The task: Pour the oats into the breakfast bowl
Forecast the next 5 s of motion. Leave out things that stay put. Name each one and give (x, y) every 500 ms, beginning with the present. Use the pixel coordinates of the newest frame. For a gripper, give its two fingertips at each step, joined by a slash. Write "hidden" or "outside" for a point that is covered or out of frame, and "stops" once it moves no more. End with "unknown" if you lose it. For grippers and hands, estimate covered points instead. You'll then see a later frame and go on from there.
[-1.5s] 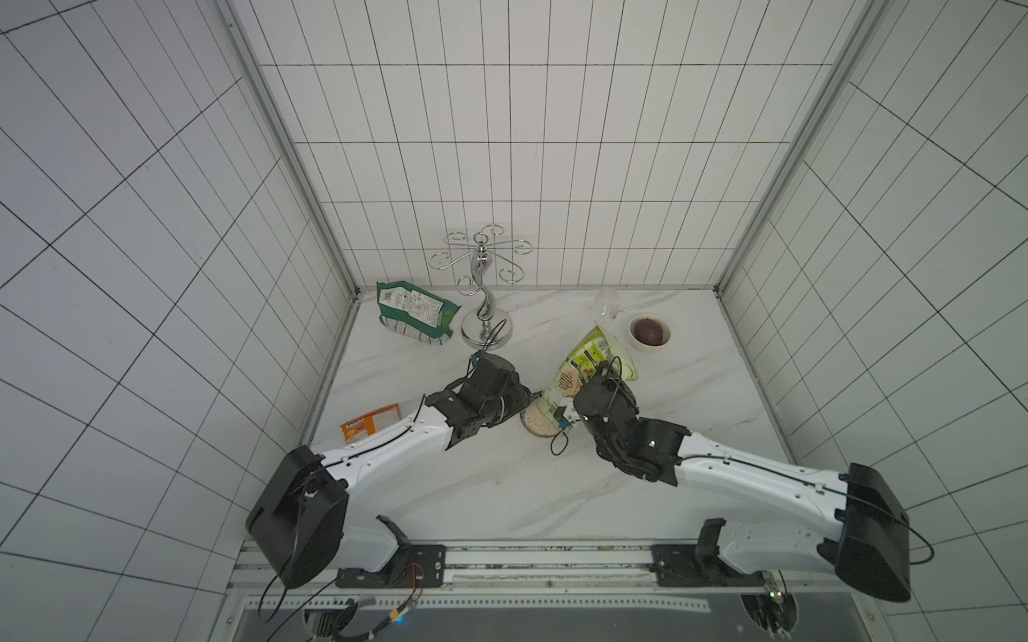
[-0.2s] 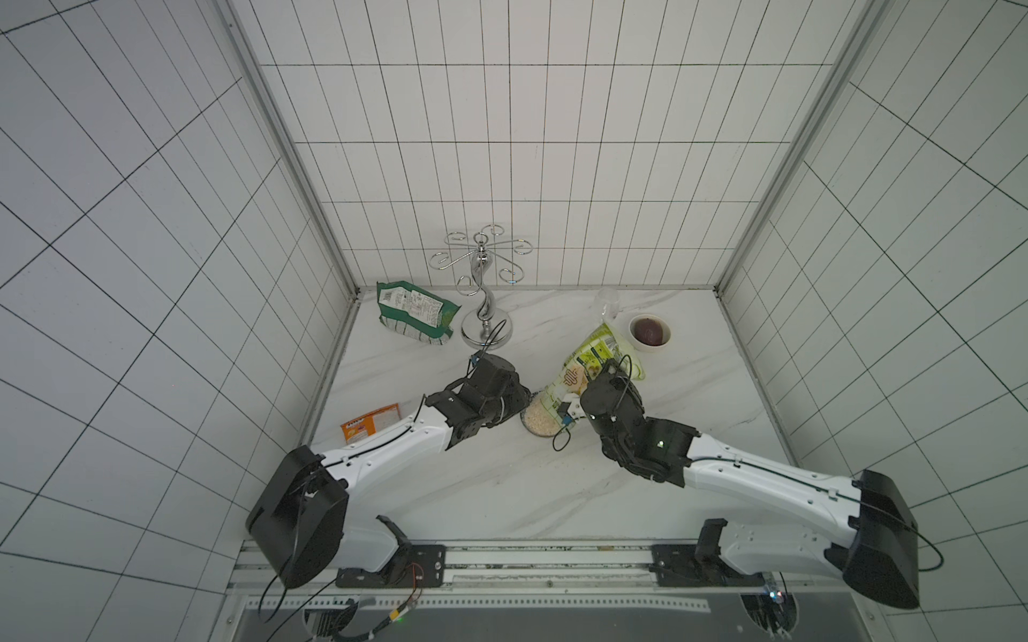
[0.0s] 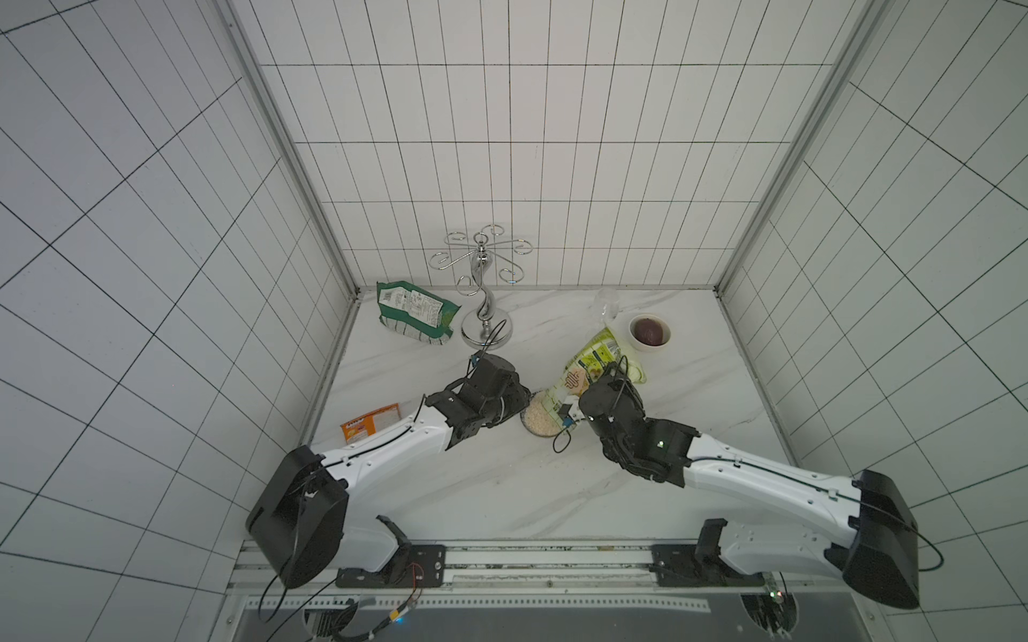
green oats bag: (596, 372) (598, 378) (600, 384) (606, 390) (606, 395) (608, 392) (614, 385) (618, 380) (621, 386) (623, 393) (623, 395)
robot's left gripper: (516, 401)/(529, 393) (516, 401)/(529, 393) (516, 401)/(528, 393) (512, 400)/(525, 392) (504, 396)/(516, 388) (501, 394)/(513, 385) (506, 399)/(518, 391) (513, 401)/(525, 393) (515, 404)/(527, 396) (520, 404)/(533, 396) (547, 397)/(563, 390)
robot's right gripper: (616, 369)/(613, 364) (622, 380)/(619, 374) (624, 384)/(622, 378) (634, 389)/(633, 383) (639, 398)/(641, 392) (643, 406)/(647, 400) (646, 402)/(652, 399) (631, 412)/(637, 411) (623, 415)/(642, 415) (629, 401)/(669, 400) (632, 402)/(665, 393)

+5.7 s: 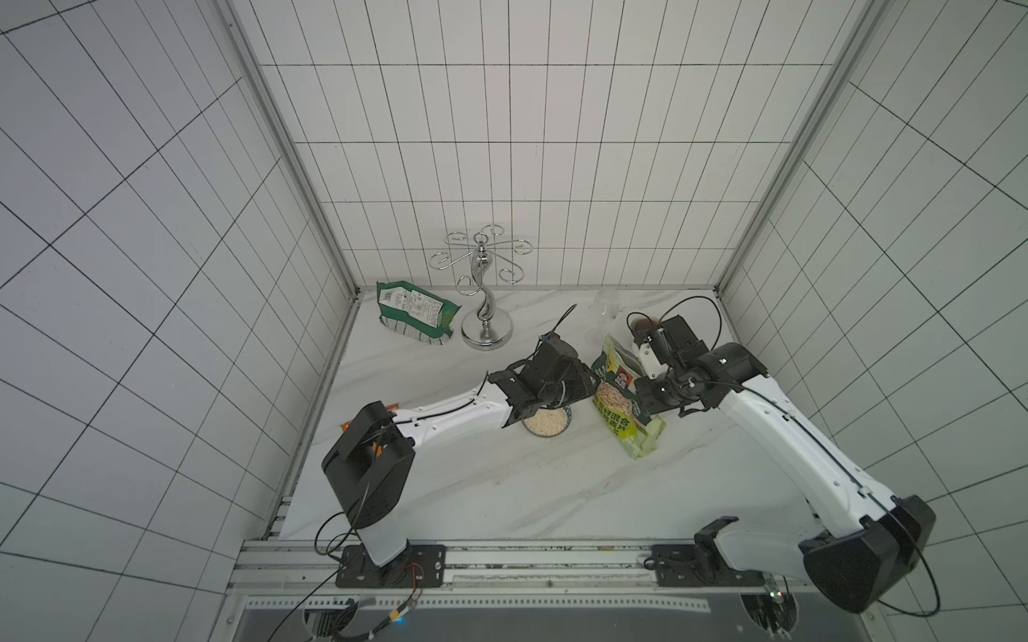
robot's left gripper: (580, 388)/(599, 381) (591, 396)/(609, 389) (593, 393)/(610, 387) (593, 394)/(610, 387) (594, 394)/(611, 388) (595, 395)/(613, 389) (596, 396)/(614, 389) (594, 398)/(612, 391) (571, 396)/(597, 388) (492, 366)/(534, 359) (357, 383)/(395, 359)
robot's right gripper: (645, 397)/(645, 397) (637, 394)/(647, 392) (640, 392)/(641, 392) (635, 384)/(635, 383) (625, 381)/(638, 378) (622, 378)/(633, 376) (625, 364)/(625, 364) (620, 358)/(626, 357) (609, 353)/(622, 352) (609, 344)/(647, 342) (689, 363)/(735, 376)

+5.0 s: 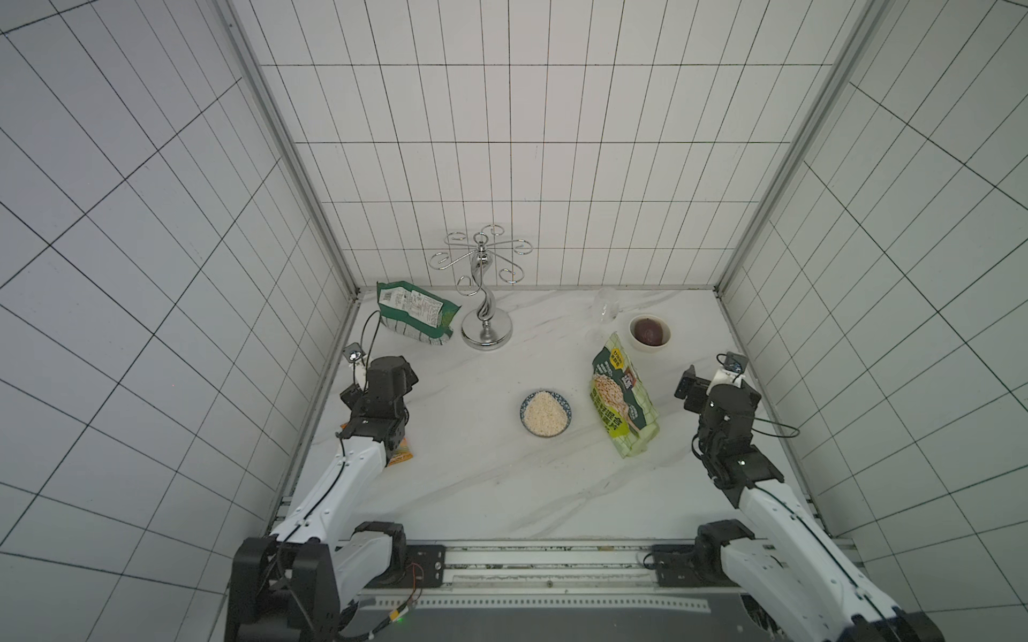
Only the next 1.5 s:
robot's left gripper: (357, 385)/(394, 361) (370, 381)/(407, 366) (386, 370)/(423, 361) unknown
robot's right gripper: (692, 367)/(738, 380) (679, 374)/(720, 381) (674, 370)/(713, 376) unknown

